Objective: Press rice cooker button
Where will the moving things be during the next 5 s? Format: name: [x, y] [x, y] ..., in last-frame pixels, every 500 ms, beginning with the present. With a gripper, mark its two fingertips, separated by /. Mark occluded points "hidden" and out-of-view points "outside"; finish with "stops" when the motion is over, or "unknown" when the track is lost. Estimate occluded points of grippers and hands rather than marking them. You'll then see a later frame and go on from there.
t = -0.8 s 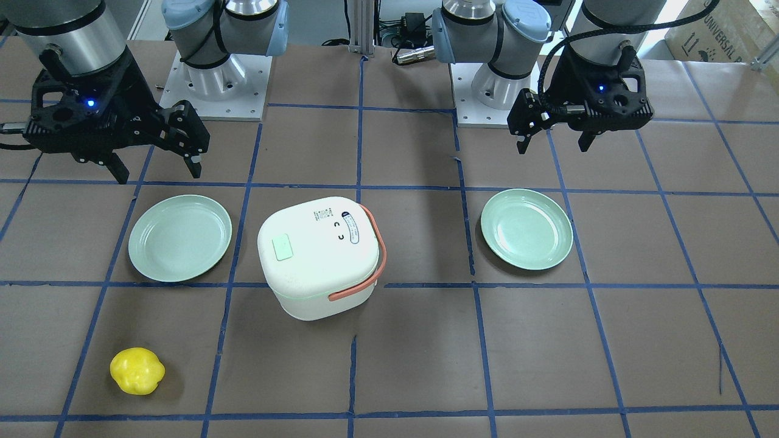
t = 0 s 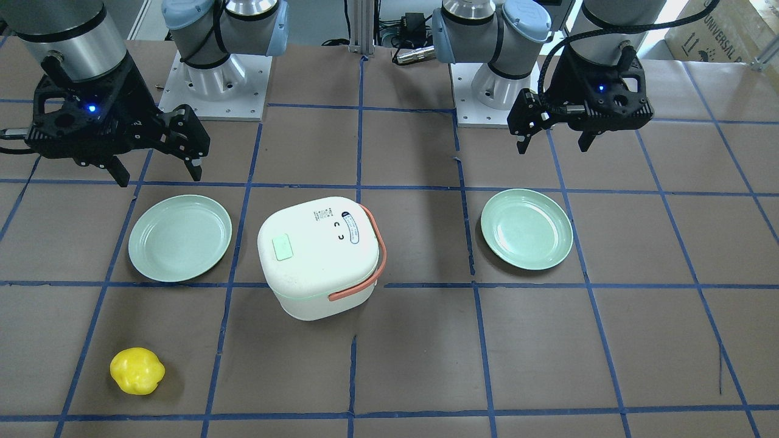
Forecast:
robot's right gripper: [197, 178]/[129, 184] [195, 182]/[127, 188] [195, 184]/[127, 189] [203, 188]/[168, 193] [224, 201]/[224, 201] [250, 223]/[250, 223] [271, 237]/[270, 237] [275, 241]/[275, 241] [279, 244]/[279, 244] [282, 247]/[281, 247] [283, 252]/[283, 252]

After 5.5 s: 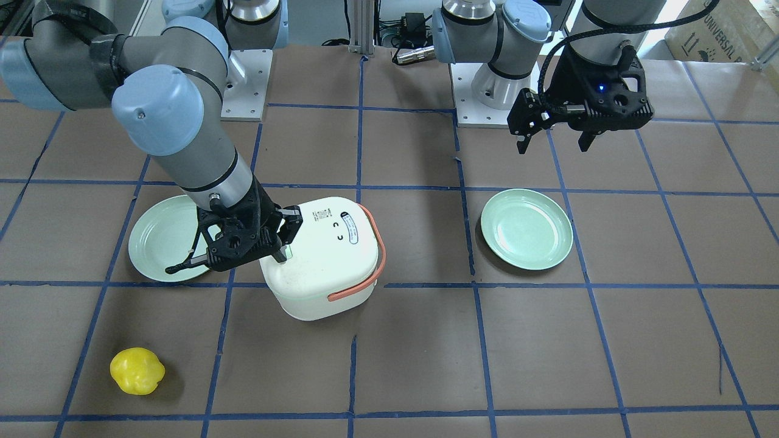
robot's right gripper: [283, 255]/[283, 255] [283, 259]/[283, 259] [282, 246]/[277, 248] [274, 212]/[231, 225] [214, 211]/[144, 221] [180, 214]/[108, 218] [180, 216]/[109, 217] [181, 216]/[111, 217] [185, 206]/[114, 208] [189, 197]/[119, 200] [197, 187]/[130, 189]

